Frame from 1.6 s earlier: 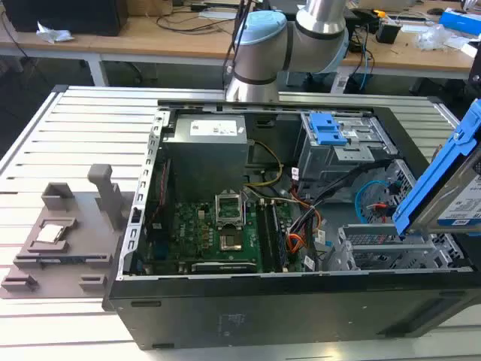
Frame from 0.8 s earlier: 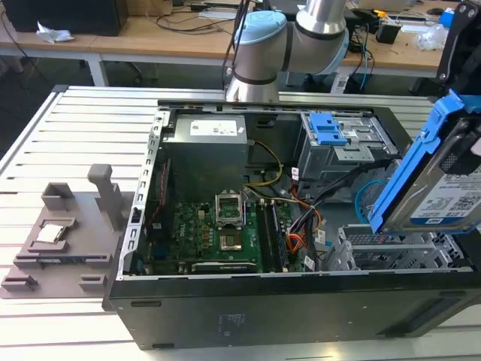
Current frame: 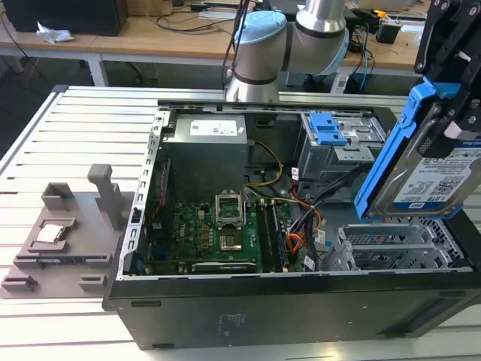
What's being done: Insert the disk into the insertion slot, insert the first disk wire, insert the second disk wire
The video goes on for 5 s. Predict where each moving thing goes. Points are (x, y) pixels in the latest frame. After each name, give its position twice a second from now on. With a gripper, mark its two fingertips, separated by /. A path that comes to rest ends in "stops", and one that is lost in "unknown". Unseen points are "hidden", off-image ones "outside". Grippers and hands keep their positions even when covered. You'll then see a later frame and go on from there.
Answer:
hard disk in blue caddy: (440, 152) (435, 157) (429, 161) (423, 166) (417, 178) (420, 184) (420, 189) (419, 193) (416, 198) (412, 203) (408, 209)
gripper: (416, 130)/(429, 150) (409, 132)/(422, 151) (404, 138)/(416, 158) (398, 145)/(410, 165) (393, 155)/(405, 174) (397, 164)/(408, 183) (398, 167)/(409, 186) (397, 171)/(407, 190) (393, 177)/(403, 196) (390, 182)/(400, 200) (387, 186)/(396, 205)

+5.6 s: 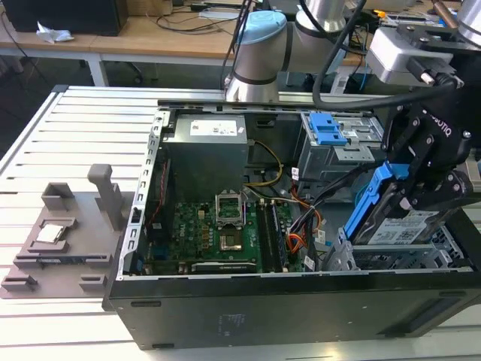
hard disk in blue caddy: (404, 214) (401, 217) (401, 218) (383, 245) (373, 262) stops
gripper: (383, 192)/(392, 211) (381, 196)/(389, 215) (381, 197)/(389, 215) (380, 194)/(391, 218) (380, 194)/(391, 218) (384, 205)/(385, 207) (384, 206)/(385, 206) (386, 206)/(386, 206) (393, 204)/(393, 204) (402, 203)/(402, 203) (402, 204)/(402, 204)

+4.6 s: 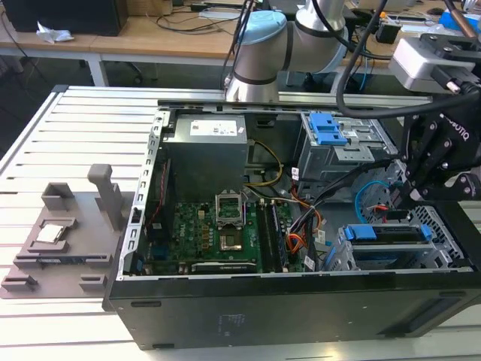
gripper: (402, 203)/(402, 203) (402, 204)/(402, 205) (400, 208)/(400, 209) (401, 209)/(401, 209) (401, 209)/(401, 209) (401, 209)/(401, 209) (396, 199)/(407, 220) (393, 193)/(406, 219) (391, 194)/(403, 219) (388, 193)/(400, 217) (388, 196)/(398, 220)

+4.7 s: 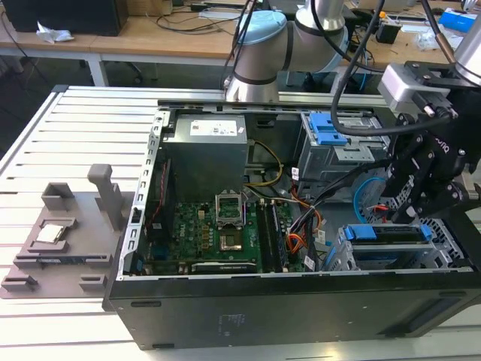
black power connector with red wires: (386, 211) (386, 211) (385, 211) (384, 211) (387, 214) (391, 217) (394, 219) stops
gripper: (388, 195)/(400, 218) (388, 196)/(398, 220) (388, 197)/(397, 219) (391, 206)/(393, 211) (391, 206)/(393, 212) (401, 215)/(404, 221) (402, 215)/(405, 221) (402, 215)/(405, 221) (402, 216)/(404, 221) stops

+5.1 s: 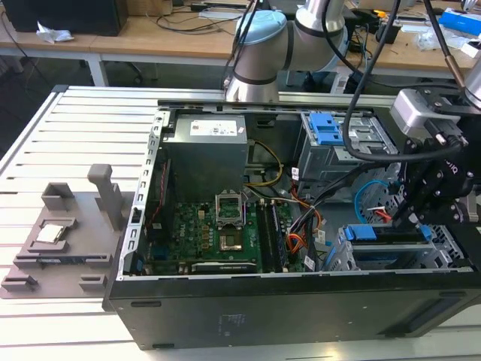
gripper: (399, 219)/(402, 224) (402, 219)/(404, 224) (403, 221)/(406, 226) (402, 221)/(405, 227) (402, 223)/(405, 229) (401, 222)/(406, 232) (407, 212)/(413, 223) (418, 199)/(421, 205) (421, 195)/(421, 195) stops

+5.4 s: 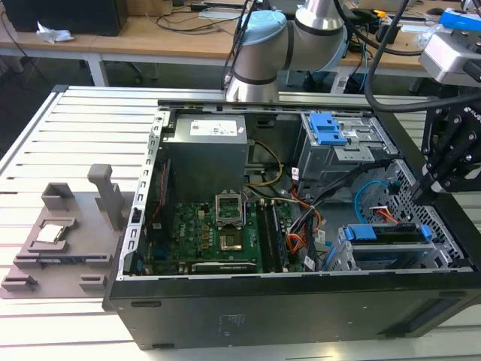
gripper: (421, 195)/(422, 195) (417, 186)/(427, 203) (417, 184)/(426, 200) (416, 182)/(426, 199) (412, 181)/(422, 197) (402, 174)/(411, 190) (394, 172)/(404, 187) (391, 174)/(402, 189) (388, 176)/(400, 190) (386, 177)/(398, 191) (388, 180)/(397, 190)

